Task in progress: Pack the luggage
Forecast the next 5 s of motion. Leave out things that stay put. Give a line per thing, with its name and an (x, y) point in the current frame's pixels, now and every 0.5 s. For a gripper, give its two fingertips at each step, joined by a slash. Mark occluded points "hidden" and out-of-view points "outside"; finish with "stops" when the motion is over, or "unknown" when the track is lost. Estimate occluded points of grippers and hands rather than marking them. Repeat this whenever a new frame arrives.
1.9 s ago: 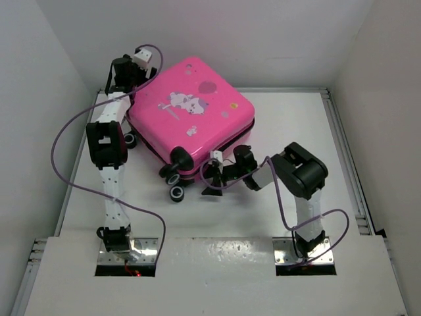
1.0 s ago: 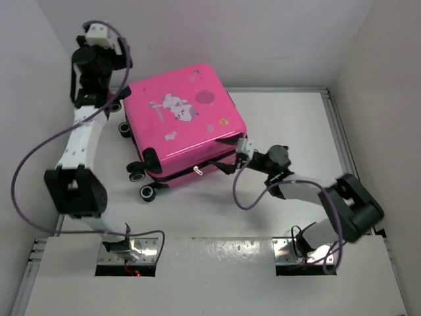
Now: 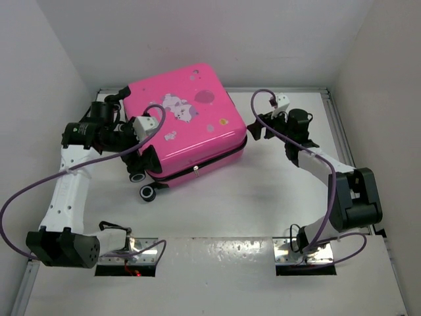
pink wheeled suitcase: (182, 127) (182, 127) (183, 125) (183, 122) (182, 120) (182, 118) (174, 119) (165, 122) (154, 127) (151, 123) (150, 122)
robot's left gripper: (142, 146)/(152, 165) (138, 158)/(148, 173) (148, 161)/(154, 172) (147, 155)/(153, 164) (142, 150)/(148, 159) (144, 149)/(150, 158) (151, 143)/(157, 153) (133, 141)/(139, 152) (97, 151)/(108, 173) (58, 133)/(86, 139) (62, 131)/(86, 130)
robot's right gripper: (248, 126)/(263, 120) (249, 127)/(263, 122) (249, 129)/(264, 123) (250, 126)/(266, 121) (254, 119)/(271, 115) (252, 117)/(258, 117) (244, 112)/(249, 113) (226, 119)/(230, 117) (241, 95)/(249, 95) (218, 99)/(223, 106) (202, 109)/(205, 116)

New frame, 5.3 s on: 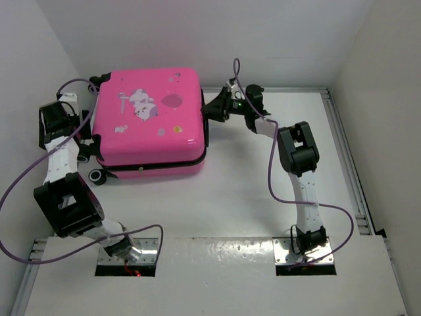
pink wheeled suitcase: (150, 122) (159, 121) (175, 118) (188, 116) (192, 115) stops
robot's left gripper: (60, 131)/(85, 131) (78, 133)/(99, 133) (99, 117)/(120, 119) (123, 123)/(144, 126) (102, 121)/(125, 120) (97, 136)/(121, 133) (93, 157)/(117, 150) (94, 159)/(118, 153) (95, 160)/(119, 154) (97, 160)/(121, 154) (100, 159)/(124, 155)
robot's right gripper: (201, 110)/(204, 116) (208, 106)/(209, 111) (222, 90)/(224, 97) (262, 65)/(270, 70) (245, 143)/(249, 138) (204, 168)/(207, 166) (194, 165)/(198, 163) (197, 157)/(205, 155) (210, 153)/(216, 151) (218, 166)/(228, 160) (205, 164)/(210, 156)

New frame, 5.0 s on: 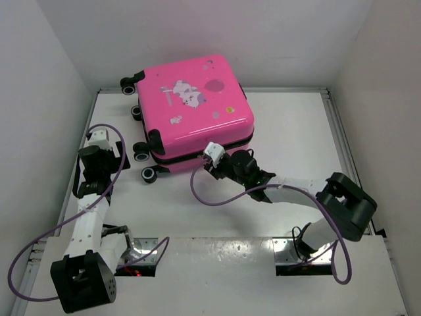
robot's left gripper: (100, 159)/(124, 155) (101, 160)/(125, 155) (102, 160)/(125, 156) (102, 161)/(125, 156) (104, 162)/(127, 158) (105, 164)/(128, 160) (105, 165)/(128, 161) (106, 165)/(129, 162) (109, 160)/(131, 163) (122, 151)/(138, 168) (133, 143)/(146, 158)
robot's right gripper: (205, 164)/(210, 156) (195, 167)/(200, 153) (199, 169)/(203, 158) (204, 174)/(209, 164) (203, 164)/(210, 157) (198, 163)/(205, 157) (196, 161)/(200, 157) (201, 156)/(201, 156) (204, 158)/(204, 158) stops

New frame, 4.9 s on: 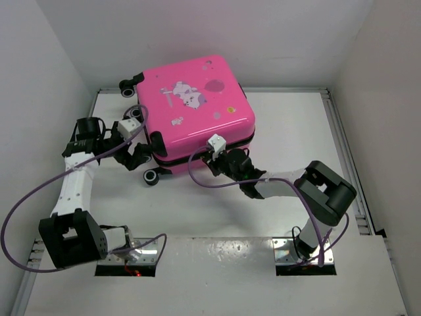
pink wheeled suitcase: (192, 116) (192, 116) (192, 115) (190, 114) (189, 107) (188, 99) stops
robot's left gripper: (131, 144)/(145, 159) (148, 143)/(156, 155) (150, 144)/(156, 153) (138, 141)/(144, 150) (130, 128)/(136, 138) (126, 109)/(133, 120) (118, 108)/(133, 119) (95, 97)/(119, 101) (93, 90)/(117, 94) stops
robot's right gripper: (205, 158)/(205, 158) (205, 157)/(205, 157) (212, 154)/(212, 154) (233, 149)/(233, 149) (248, 142)/(248, 142) (248, 116)/(248, 116) (245, 90)/(245, 90) (244, 83)/(250, 81) (255, 96)/(259, 97) (243, 96)/(246, 99) (240, 98)/(241, 98)

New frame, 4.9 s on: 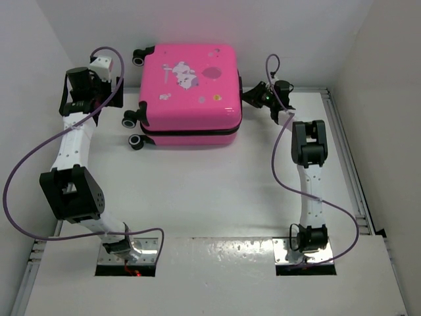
pink wheeled suitcase: (188, 95) (179, 103) (160, 118) stops
robot's left gripper: (96, 90)/(120, 95) (96, 91)/(120, 97) (111, 98)/(133, 115) (122, 124)/(142, 141) (115, 124)/(137, 138) (113, 124)/(136, 137) (114, 125)/(136, 138) (114, 125)/(136, 137) (115, 124)/(137, 137) stops
robot's right gripper: (240, 97)/(241, 98) (230, 119)/(231, 119) (222, 158)/(224, 157) (211, 163)/(214, 161) (198, 152)/(204, 150) (207, 151)/(213, 150) (200, 152)/(207, 150) (200, 146)/(204, 145) (202, 144)/(206, 143) stops

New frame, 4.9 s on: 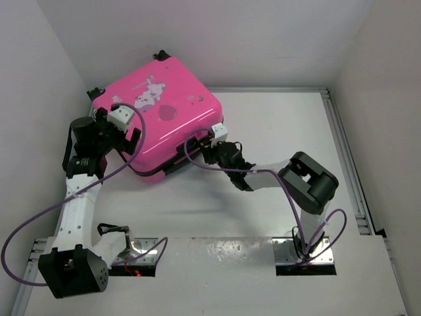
pink wheeled suitcase: (157, 117) (157, 117) (157, 117) (157, 117) (157, 117) (157, 115) (157, 115) (158, 113) (154, 112) (150, 111) (147, 111)
robot's left gripper: (116, 122)/(138, 135) (120, 122)/(140, 138) (165, 154)/(169, 175) (184, 171)/(187, 186) (186, 164)/(191, 176) (187, 168)/(188, 169) (158, 177)/(158, 177) (146, 178)/(146, 178) (146, 179)/(146, 179) (153, 163)/(165, 179) (155, 111)/(173, 127)
robot's right gripper: (204, 147)/(208, 144) (206, 145)/(206, 145) (205, 146)/(205, 146) (204, 144)/(204, 144) (205, 144)/(205, 144) (208, 142)/(208, 142) (220, 135)/(220, 135) (229, 123)/(229, 123) (221, 107)/(221, 107) (243, 113)/(254, 110) (254, 119)/(276, 113)

